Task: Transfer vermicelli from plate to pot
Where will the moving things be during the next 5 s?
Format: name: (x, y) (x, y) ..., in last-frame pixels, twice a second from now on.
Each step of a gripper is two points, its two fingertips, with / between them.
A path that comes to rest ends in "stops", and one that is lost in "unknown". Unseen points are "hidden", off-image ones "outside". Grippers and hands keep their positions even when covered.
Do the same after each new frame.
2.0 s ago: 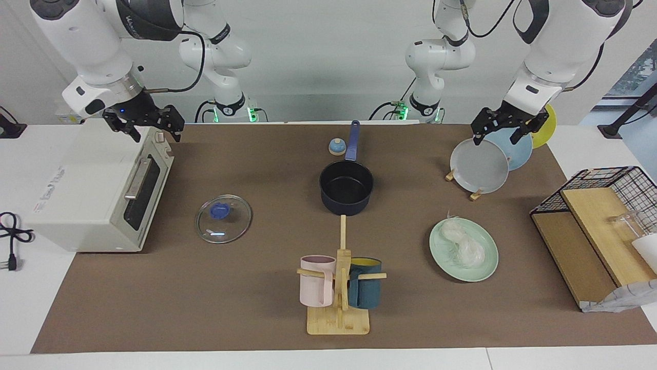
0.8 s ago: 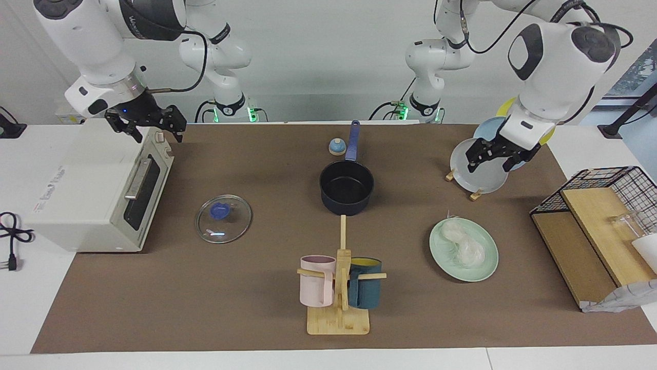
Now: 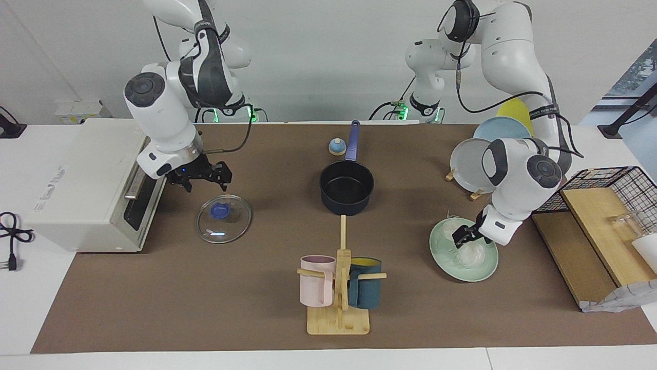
white vermicelli bundle: (463, 244) (463, 244) (463, 242) (456, 202) (401, 160) (349, 156) (346, 167) (344, 175) (344, 181) (347, 186) (349, 189)
glass lid with blue knob: (224, 219) (224, 219) (224, 219) (224, 219) (224, 219) (224, 219) (221, 218) (225, 215) (232, 209) (242, 202) (253, 196)
robot's left gripper: (460, 246)/(487, 242) (458, 253)/(481, 250) (466, 251)/(474, 250) (461, 212)/(468, 211) (394, 160)/(401, 158) (352, 164)/(359, 162) (348, 174)/(354, 173) (344, 184)/(350, 183) (344, 191)/(350, 189) (349, 196)/(355, 194) (369, 161)/(396, 156)
robot's right gripper: (191, 189)/(223, 189) (202, 205)/(231, 204) (206, 214)/(235, 212) (209, 216)/(237, 212) (207, 217)/(235, 212) (209, 217)/(233, 213) (214, 217)/(230, 214) (214, 214)/(229, 211) (225, 206)/(241, 203) (235, 200)/(251, 196) (250, 191)/(267, 188)

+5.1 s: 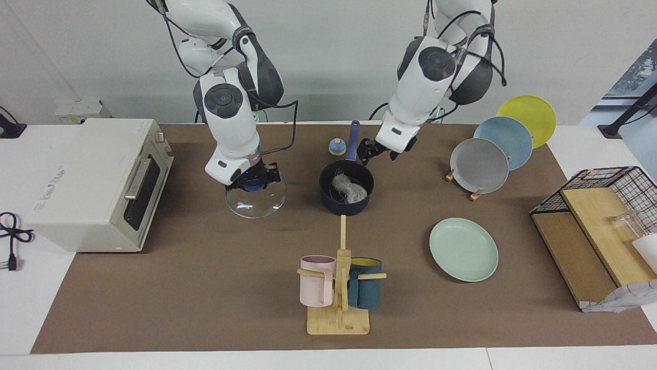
glass lid with blue knob: (256, 194) (311, 177) (340, 177) (348, 182) stops
robot's left gripper: (385, 153)/(413, 149) (472, 147)/(503, 147) (481, 148)/(514, 147) (476, 142)/(511, 142) stops
robot's right gripper: (260, 188)/(276, 185) (305, 172)/(321, 171) (336, 174)/(351, 175) (340, 181)/(354, 183) (342, 180)/(357, 182) (342, 182)/(357, 183) (341, 182)/(356, 184) (342, 182)/(357, 185) (340, 182)/(355, 184) stops

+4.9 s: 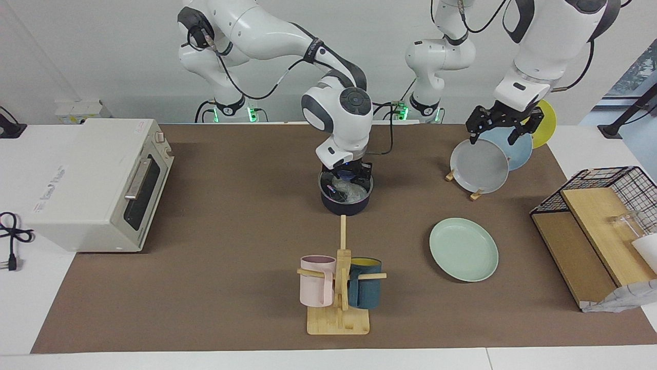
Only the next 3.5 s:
robot's right gripper: (338, 180)/(353, 182) (336, 178)/(358, 182) (317, 182)/(346, 186) (245, 172)/(278, 175) (172, 151)/(209, 153) (159, 145)/(194, 147) (151, 150)/(186, 151) (140, 150)/(175, 152)

